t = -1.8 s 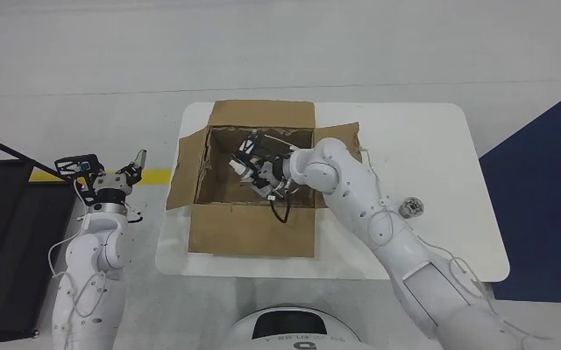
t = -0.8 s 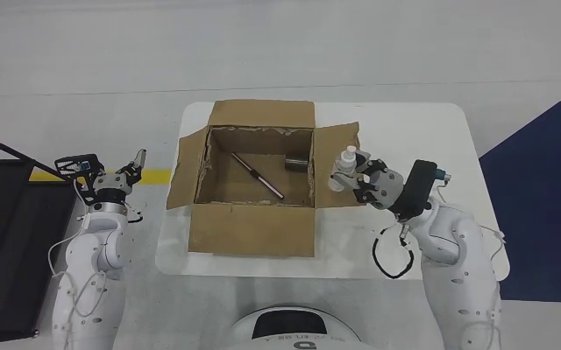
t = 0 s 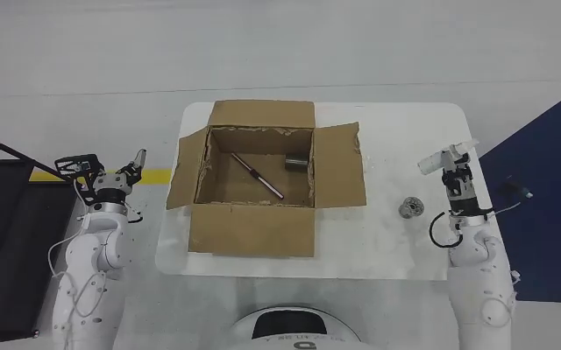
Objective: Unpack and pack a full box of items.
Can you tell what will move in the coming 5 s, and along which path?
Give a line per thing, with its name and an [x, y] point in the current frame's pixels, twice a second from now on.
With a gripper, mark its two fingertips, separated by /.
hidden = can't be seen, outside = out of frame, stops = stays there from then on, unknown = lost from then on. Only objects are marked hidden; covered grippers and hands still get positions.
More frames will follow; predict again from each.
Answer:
white plastic bottle: [445, 157] [435, 164] [447, 165] [453, 169] [452, 173] [448, 176] [443, 180] [429, 185] [420, 182] stops
robot's right gripper: [447, 149]/[452, 147] [435, 157]/[441, 158] [448, 157]/[453, 157] [454, 158]/[463, 160] [452, 166]/[461, 167] [452, 165]/[462, 166] [442, 178]/[450, 178] [425, 175]/[437, 174] [420, 174]/[438, 173] [420, 164]/[450, 160] [421, 161]/[448, 153]

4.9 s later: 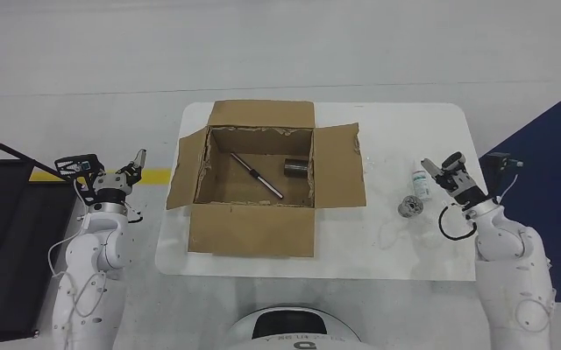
dark metal cylinder: [296, 168] [296, 168] [296, 168] [296, 168] [296, 168] [296, 168] [294, 167] [288, 165] [283, 162] [252, 144] [261, 133]
robot's right gripper: [421, 161]/[448, 153] [383, 158]/[412, 126] [305, 175]/[323, 128] [272, 186]/[286, 138] [281, 186]/[292, 143] [280, 189]/[290, 147] [284, 191]/[295, 153] [287, 185]/[294, 162] [279, 173]/[283, 160] [249, 152]/[251, 138] [255, 146]/[254, 129]

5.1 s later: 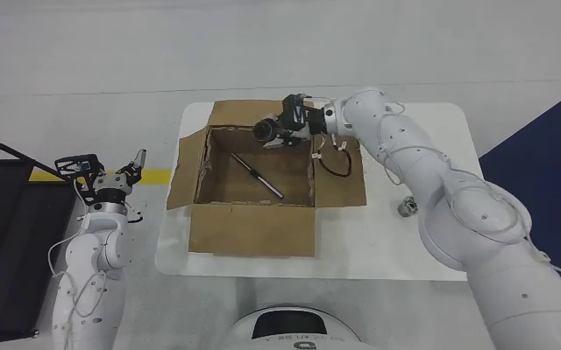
dark metal cylinder: [265, 131] [279, 127] [343, 124] [400, 130] [431, 148] [443, 155] [444, 161] [446, 170] [448, 176] [448, 181] [447, 182]
robot's right gripper: [262, 143]/[260, 126] [278, 138]/[278, 120] [313, 117]/[318, 99] [418, 139]/[429, 124] [449, 159]/[458, 151] [442, 154]/[451, 148] [441, 159]/[450, 153] [440, 169]/[451, 164] [442, 176]/[453, 171] [441, 179]/[453, 174] [440, 189]/[472, 176]

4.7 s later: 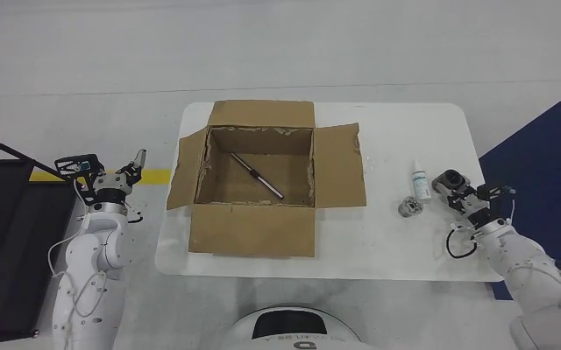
robot's right gripper: [439, 182]/[454, 176] [446, 183]/[480, 169] [458, 176]/[486, 164] [399, 168]/[427, 134] [380, 168]/[408, 130] [318, 144]/[350, 109] [323, 136]/[359, 104] [278, 154]/[305, 104] [245, 166]/[259, 121] [245, 185]/[259, 140] [239, 191]/[254, 157]

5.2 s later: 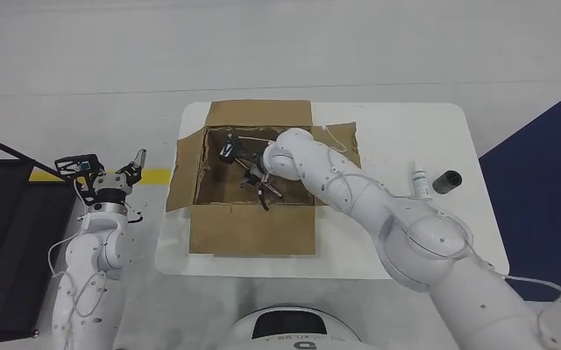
robot's right gripper: [241, 187]/[254, 159] [244, 184]/[253, 165] [252, 179]/[259, 168] [261, 175]/[261, 174] [264, 176]/[264, 175] [258, 170]/[258, 170] [264, 178]/[264, 177] [259, 187]/[267, 169] [259, 185]/[266, 170] [264, 178]/[264, 177] [256, 165]/[257, 164]

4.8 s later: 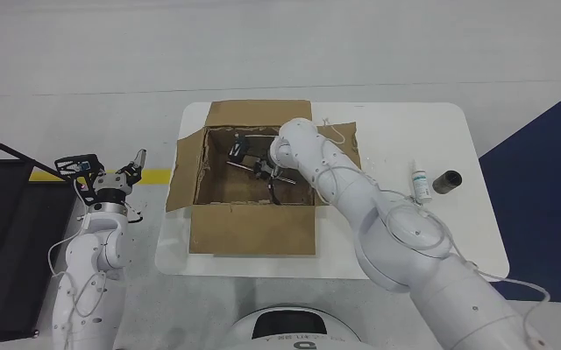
shiny metal rod: [261, 172] [266, 164] [270, 156] [319, 160] [362, 166] [379, 170] [386, 178] [388, 182] [390, 186] stops
robot's right gripper: [260, 172]/[260, 172] [252, 154]/[253, 153] [261, 155]/[262, 154] [304, 148]/[305, 147] [373, 156]/[374, 155] [371, 160]/[372, 160] [384, 177]/[385, 177] [387, 177]/[388, 177] [383, 181]/[395, 182] [383, 167]/[420, 170] [378, 169]/[427, 172]

